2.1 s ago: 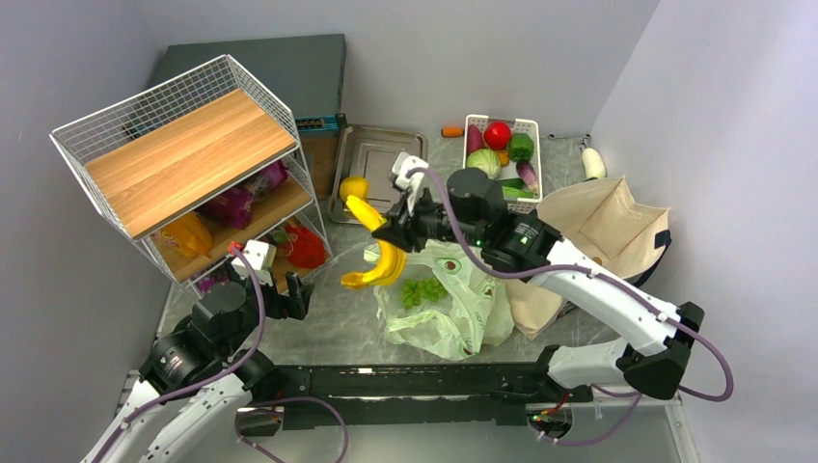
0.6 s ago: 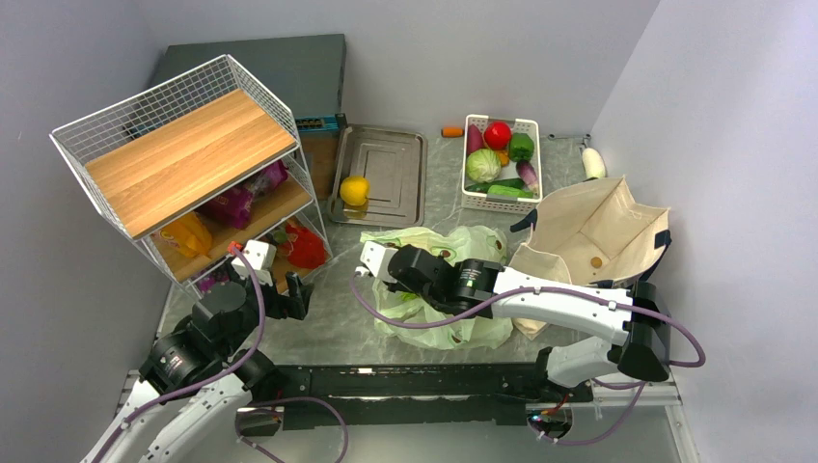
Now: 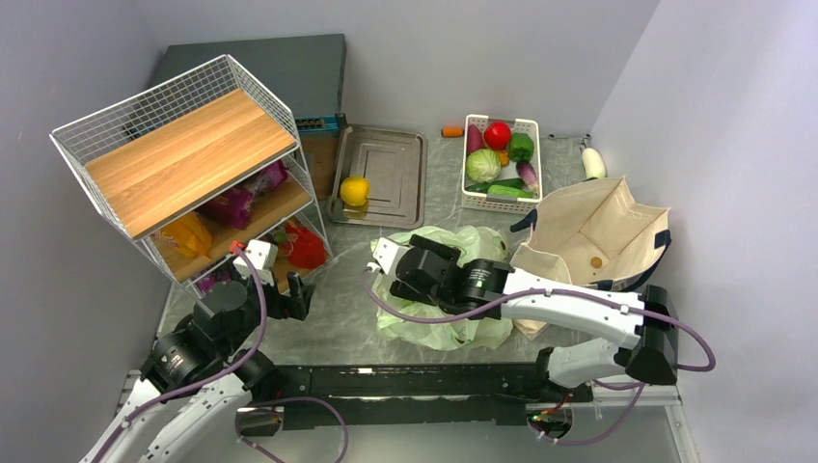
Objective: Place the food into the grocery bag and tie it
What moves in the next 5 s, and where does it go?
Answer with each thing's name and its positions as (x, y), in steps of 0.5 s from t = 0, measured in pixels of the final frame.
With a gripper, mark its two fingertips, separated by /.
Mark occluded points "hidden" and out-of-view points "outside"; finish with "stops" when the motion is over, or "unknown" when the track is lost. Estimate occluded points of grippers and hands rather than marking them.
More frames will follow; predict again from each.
yellow lemon: (354, 191) (354, 191) (354, 191) (354, 191) (354, 191) (354, 191) (354, 192) (354, 193) (357, 193) (380, 159) (393, 161)
robot's right gripper: (424, 279)/(436, 250) (403, 263)/(425, 225) (396, 188)/(430, 164) (381, 163)/(415, 149) (360, 166)/(392, 163) (354, 175)/(385, 178) (350, 183)/(378, 186) (342, 189)/(370, 191) (345, 195)/(369, 196) (370, 153)/(397, 150) (376, 158)/(405, 148)

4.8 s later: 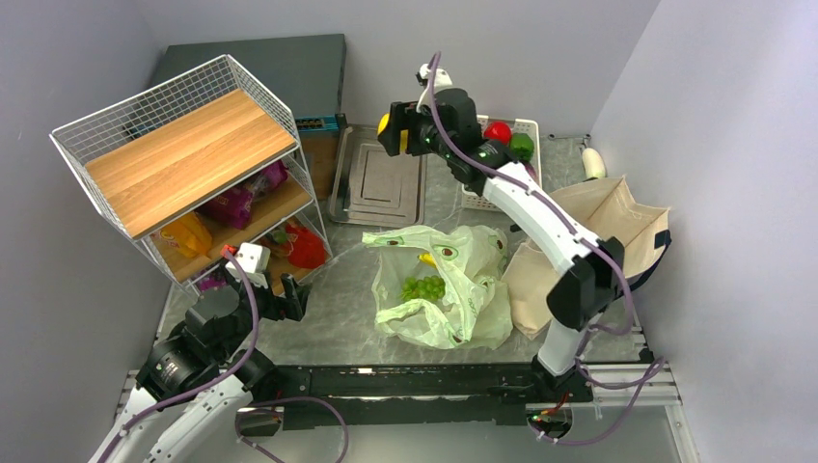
yellow lemon: (394, 132) (392, 197) (399, 247) (421, 270) (436, 282) (436, 298) (426, 306) stops
robot's left gripper: (271, 273)/(309, 282) (271, 273)/(309, 282) (272, 273)/(310, 282) (271, 273)/(310, 281) (271, 273)/(310, 281) (276, 273)/(314, 282) (297, 266)/(334, 276) (332, 247)/(365, 264) (361, 235)/(380, 271) (387, 247)/(387, 247) (373, 243)/(373, 243)
robot's right gripper: (381, 138)/(410, 133) (370, 207)/(397, 189) (387, 259)/(414, 242) (413, 274)/(442, 258) (428, 286)/(456, 269) (427, 292)/(461, 272) (424, 277)/(460, 258) (441, 264)/(480, 253) (439, 267)/(478, 257) (445, 275)/(484, 266) (435, 281)/(473, 272)

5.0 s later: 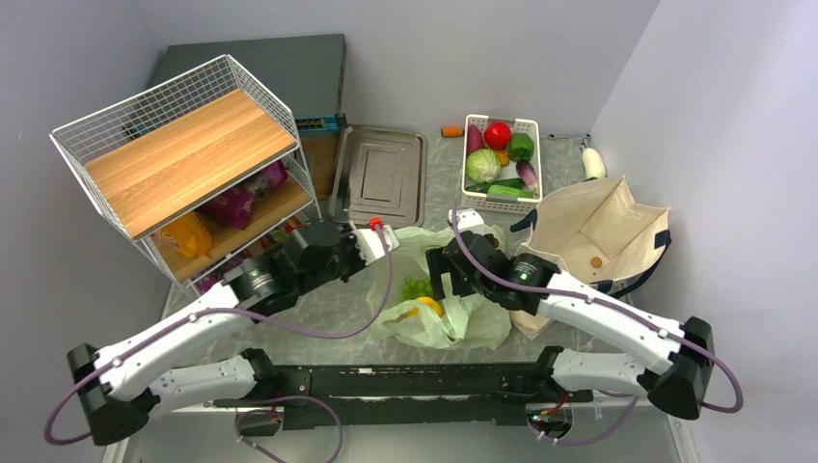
yellow banana bunch: hidden (419, 271) hidden hidden (403, 260) stops
light green plastic bag: (440, 288) (409, 290) (400, 278) (406, 258) stops
green grapes: (421, 289) hidden hidden hidden (397, 298) stops
robot's left gripper: (369, 245)/(369, 245) (321, 279)/(321, 279) (328, 298)/(328, 298) (354, 288)/(354, 288) (340, 283)/(340, 283) stops
robot's right gripper: (434, 281)/(471, 271) (391, 255)/(425, 237) (372, 231)/(401, 206) (379, 196)/(407, 172) (424, 235)/(458, 216) (425, 253)/(461, 237) (433, 258)/(442, 256) (466, 262)/(494, 257) (422, 249)/(457, 241) (388, 280)/(425, 276) (406, 284)/(414, 283)

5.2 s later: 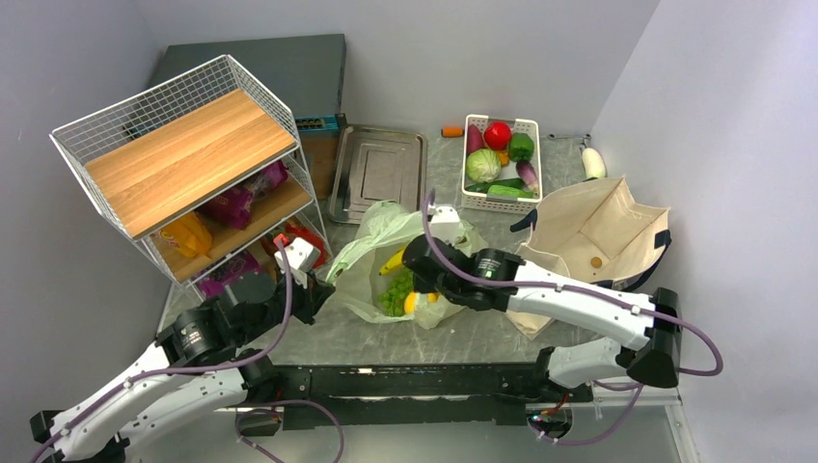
yellow banana bunch: (409, 261) (394, 246) (392, 254) (399, 253) stops
yellow lemon: (419, 302) hidden (371, 265) hidden hidden hidden hidden hidden hidden hidden hidden
light green plastic bag: (409, 263) (401, 238) (404, 243) (409, 244) (407, 248) (402, 250) (395, 252) stops
robot's left gripper: (334, 286)/(334, 286) (304, 246)/(304, 246) (336, 265)/(336, 265) (357, 274)/(357, 274) (330, 278)/(330, 278) (316, 289)/(316, 289) stops
robot's right gripper: (417, 270)/(417, 270) (472, 167)/(472, 167) (482, 226)/(488, 226) (476, 215)/(506, 213) (460, 154)/(500, 158) (469, 119)/(507, 127) (480, 117)/(512, 131) (482, 112)/(509, 130) (513, 144)/(540, 161) (517, 134)/(544, 148) (513, 148)/(538, 158)

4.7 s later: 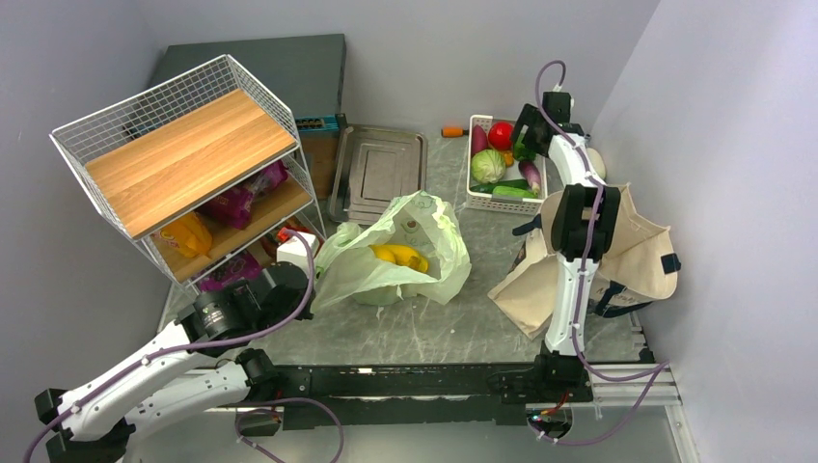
robot's right gripper: (515, 141)/(541, 153) (511, 147)/(538, 154) (511, 151)/(534, 153) (511, 149)/(542, 150) (517, 146)/(538, 147) (517, 147)/(536, 149) (512, 141)/(533, 143) (515, 137)/(523, 138) (499, 137)/(534, 140) (514, 142)/(545, 153) (514, 144)/(540, 160)

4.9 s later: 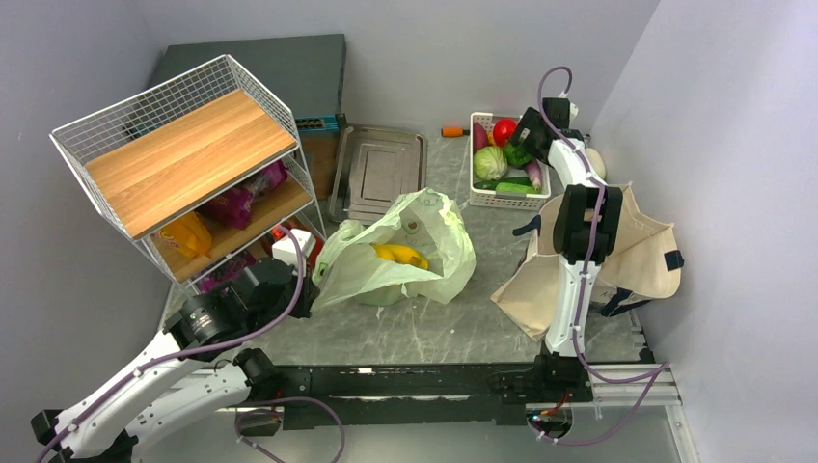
green bell pepper: (518, 153) (517, 152) (519, 138) (520, 117) (494, 115) (448, 138) (403, 202) (404, 223) (408, 236) (423, 261) (435, 276)
robot's right gripper: (515, 143)/(542, 160) (515, 146)/(529, 156) (515, 142)/(530, 153) (525, 107)/(541, 119) (506, 91)/(527, 99) (452, 135)/(471, 130) (403, 207)/(418, 189) (406, 224)/(423, 208) (413, 239)/(428, 219) (408, 248)/(432, 221) (403, 218)/(434, 190)

